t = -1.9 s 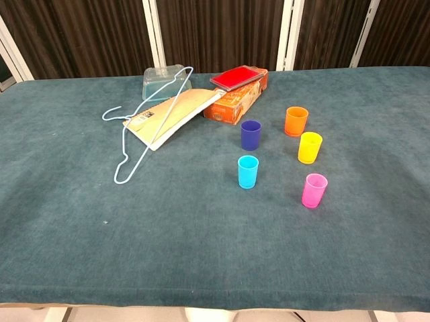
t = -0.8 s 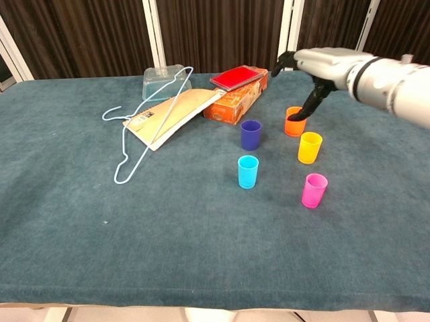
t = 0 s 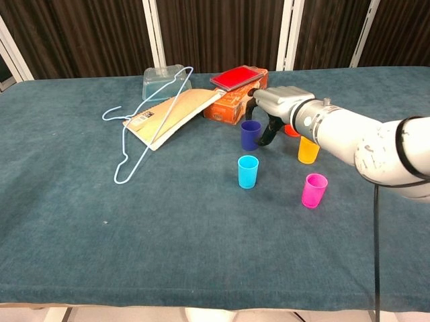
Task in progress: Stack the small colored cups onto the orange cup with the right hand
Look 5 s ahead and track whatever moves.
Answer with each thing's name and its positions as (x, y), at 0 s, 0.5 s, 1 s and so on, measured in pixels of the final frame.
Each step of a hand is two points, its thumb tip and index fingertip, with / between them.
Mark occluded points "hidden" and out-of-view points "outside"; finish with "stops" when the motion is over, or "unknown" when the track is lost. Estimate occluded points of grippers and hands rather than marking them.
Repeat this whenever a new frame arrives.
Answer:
dark blue cup: (251, 135) (258, 121) (299, 95) (299, 114) (296, 121) stops
yellow cup: (309, 148) (309, 148) (309, 148) (309, 148) (309, 148) (309, 148) (311, 135) (306, 94) (300, 110) (296, 119) (296, 119)
right robot hand: (256, 141)/(249, 119) (263, 127)/(257, 107) (305, 100)/(300, 79) (306, 108)/(295, 78) (325, 125)/(302, 90) (329, 152)/(308, 125) (314, 141)/(304, 123) (306, 99)/(300, 82) (297, 118)/(289, 95) (276, 145)/(256, 105) (261, 184)/(240, 157)

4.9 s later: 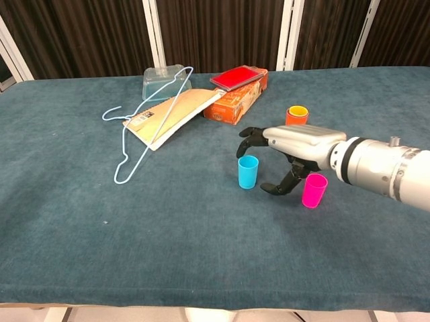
light blue cup: (248, 172) (245, 172) (245, 168) (282, 116) (304, 90) (300, 107) (296, 119) stops
pink cup: (314, 191) (314, 191) (314, 191) (314, 191) (314, 191) (314, 191) (314, 191) (314, 191) (315, 189) (306, 127) (303, 90)
right robot hand: (261, 186)/(239, 157) (257, 178)/(244, 156) (253, 172)/(243, 153) (288, 120)/(285, 101) (309, 96)/(308, 77) (301, 111)/(295, 83) (292, 160)/(264, 113) (315, 186)/(289, 156) (322, 194)/(305, 175) (310, 131)/(303, 114) (304, 94)/(301, 77)

